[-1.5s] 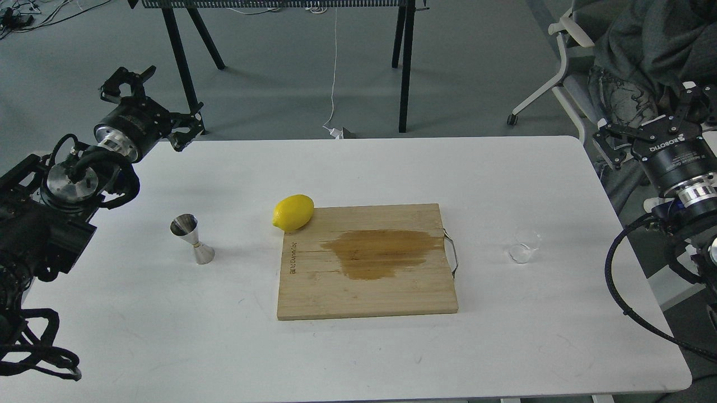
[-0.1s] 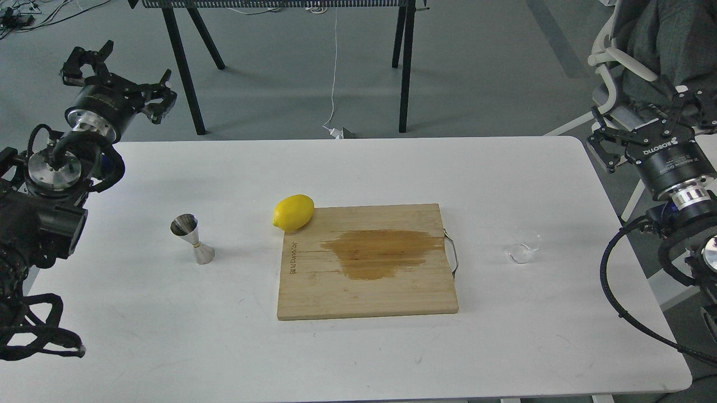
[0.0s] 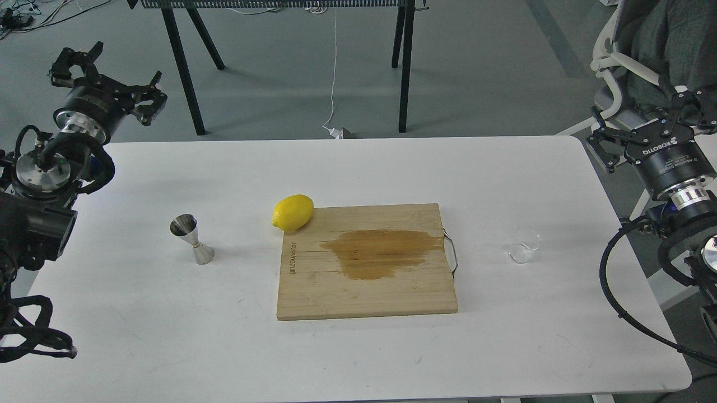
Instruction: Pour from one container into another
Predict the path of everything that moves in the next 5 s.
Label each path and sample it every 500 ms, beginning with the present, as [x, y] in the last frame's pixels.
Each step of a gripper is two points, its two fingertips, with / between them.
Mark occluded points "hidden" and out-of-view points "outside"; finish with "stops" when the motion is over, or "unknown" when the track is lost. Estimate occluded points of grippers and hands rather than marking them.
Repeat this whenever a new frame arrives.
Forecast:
robot's left gripper: [98, 48]/[153, 76] [41, 63]/[96, 98] [4, 49]/[48, 98] [60, 17]/[69, 71] [160, 32]/[132, 60] [181, 82]/[152, 88] [159, 106]/[127, 109] [170, 162]/[132, 155] [165, 206]/[127, 201] [173, 243]/[136, 238] [195, 256]/[160, 253]
robot's right gripper: [663, 76]/[599, 104] [657, 80]/[594, 108] [659, 80]/[596, 107] [662, 80]/[598, 107] [661, 91]/[598, 116] [662, 99]/[600, 124] stops

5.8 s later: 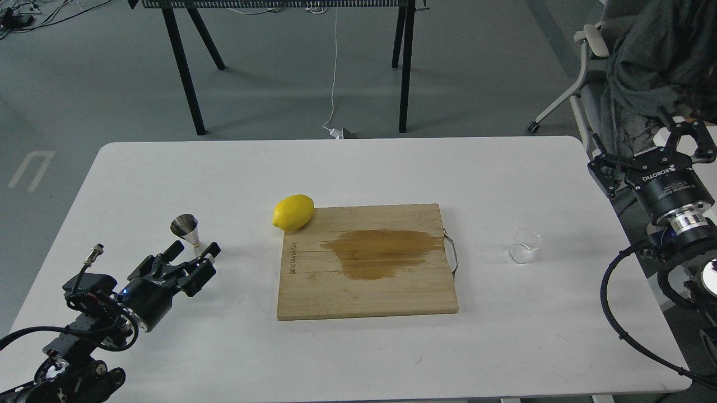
steel double-cone jigger: [193, 238] [194, 238] [195, 237] [195, 237] [198, 237] [204, 239] [206, 238] [206, 233] [210, 190] [216, 131] [309, 131]
robot's left gripper: [217, 247]/[183, 244] [225, 244]/[191, 241] [223, 236]/[188, 233] [230, 230]/[196, 228] [230, 230]/[204, 228] [232, 227]/[214, 226] [227, 226]/[216, 225] [225, 225]/[217, 224] [207, 201]/[199, 200] [217, 124]/[209, 123] [338, 118]/[331, 117]

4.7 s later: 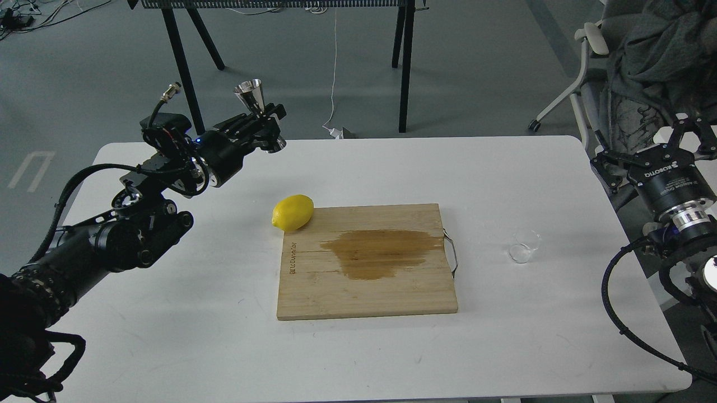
steel double-cone jigger: [260, 115] [352, 147] [373, 189] [367, 203] [366, 219] [363, 229] [362, 234] [362, 237] [363, 241] [364, 245] [366, 248]
robot's left gripper: [275, 110]/[267, 109] [381, 144]/[374, 142] [405, 188]/[398, 185] [388, 199]/[380, 196] [389, 216]/[382, 212] [386, 226]/[377, 221] [386, 226]/[375, 220] [387, 227]/[373, 220] [387, 227]/[372, 218] [390, 232]/[364, 217] [392, 237]/[362, 220]

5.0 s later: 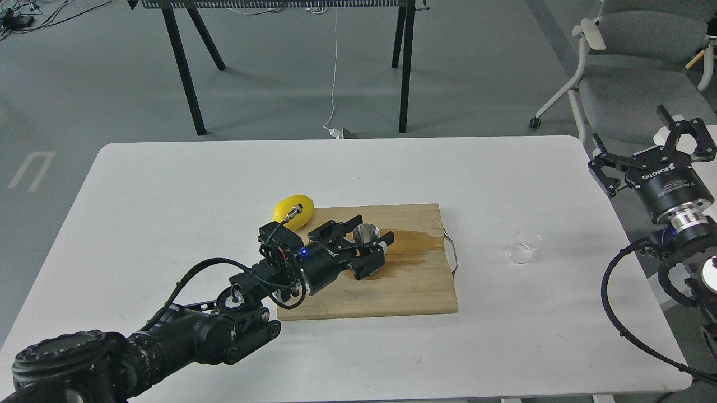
robot's left gripper: [392, 238]/[363, 220] [391, 243]/[361, 226] [389, 251]/[360, 235] [400, 257]/[371, 240] [386, 259]/[356, 243] [367, 257]/[338, 242] [346, 266]/[317, 251] [299, 241]/[273, 233] [244, 152]/[242, 178] [137, 83]/[169, 123] [104, 80]/[150, 116]
robot's right gripper: [661, 106]/[600, 131] [661, 110]/[600, 134] [659, 111]/[599, 135] [661, 111]/[600, 135] [660, 111]/[600, 135] [661, 111]/[600, 135] [661, 113]/[601, 137] [661, 116]/[601, 140] [662, 117]/[602, 141] [650, 117]/[592, 140] [651, 165]/[596, 182]

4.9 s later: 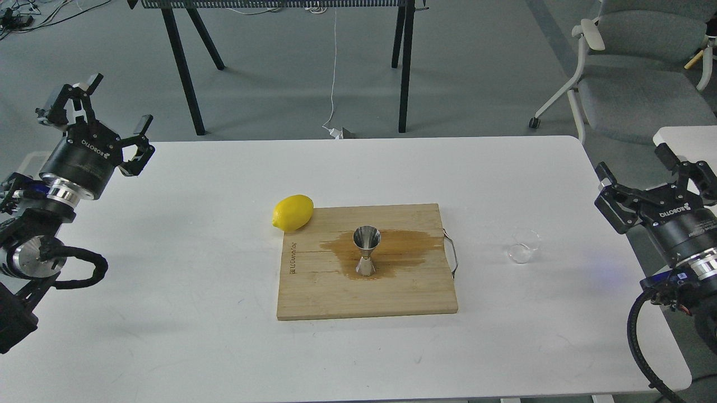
robot's left gripper: [99, 78]/[145, 115] [109, 85]/[156, 120] [115, 88]/[161, 123] [115, 89]/[161, 124] [115, 90]/[161, 125] [115, 92]/[161, 127] [114, 96]/[159, 131] stops
robot's right gripper: [661, 146]/[605, 162] [629, 232]/[581, 243] [593, 256]/[549, 264] [563, 262]/[521, 270] [555, 254]/[514, 262] [555, 249]/[514, 257] [549, 248]/[509, 256] [552, 240]/[511, 248] [540, 240]/[511, 247] [534, 242]/[508, 248] [534, 242]/[510, 249]

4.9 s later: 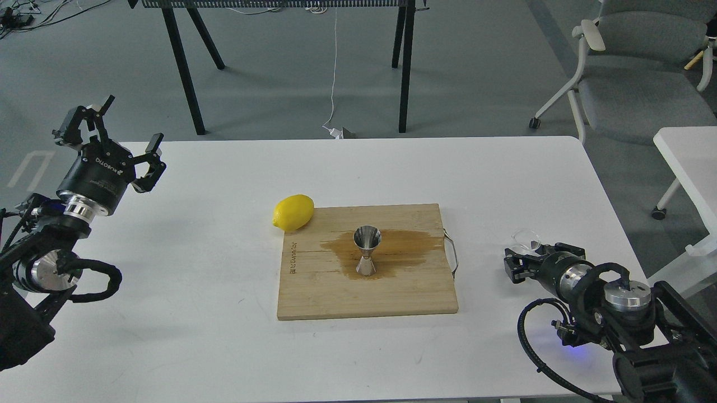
small clear glass cup: [524, 246] [524, 244] [523, 244] [517, 221] [471, 198] [425, 176] [401, 185] [384, 197] [377, 202] [376, 206] [373, 208]
robot's left gripper: [111, 100]/[156, 134] [111, 100]/[156, 135] [111, 100]/[156, 135] [113, 101]/[158, 135] [116, 101]/[161, 135] [118, 101]/[163, 135] [127, 104]/[171, 137] [128, 104]/[172, 138] stops
robot's right gripper: [534, 243]/[510, 249] [533, 240]/[512, 246] [532, 240]/[512, 246] [523, 215]/[504, 223] [491, 176]/[472, 190] [431, 161]/[416, 180] [401, 172]/[392, 194] [386, 179]/[381, 203] [377, 181]/[376, 205] [374, 184]/[376, 207] [368, 188]/[374, 209]

